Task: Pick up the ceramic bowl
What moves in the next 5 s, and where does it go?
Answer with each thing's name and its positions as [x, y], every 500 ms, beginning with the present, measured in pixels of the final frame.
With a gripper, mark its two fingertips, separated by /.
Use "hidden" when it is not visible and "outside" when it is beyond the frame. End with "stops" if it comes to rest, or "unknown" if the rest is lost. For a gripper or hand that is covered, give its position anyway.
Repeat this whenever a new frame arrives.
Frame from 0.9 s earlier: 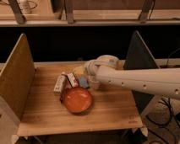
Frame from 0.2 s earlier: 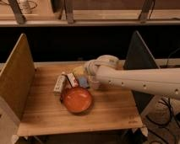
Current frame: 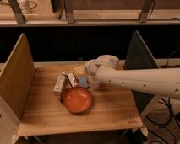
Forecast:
robot's right gripper: [74, 70]/[92, 63] [74, 70]/[92, 63] [74, 70]/[92, 63] [74, 76]/[91, 68] [80, 86]/[97, 77] [84, 92]/[102, 83] [86, 93]/[103, 86] [84, 99]/[101, 92] [81, 101]/[98, 95] [78, 102]/[93, 96] [83, 99]/[89, 97]

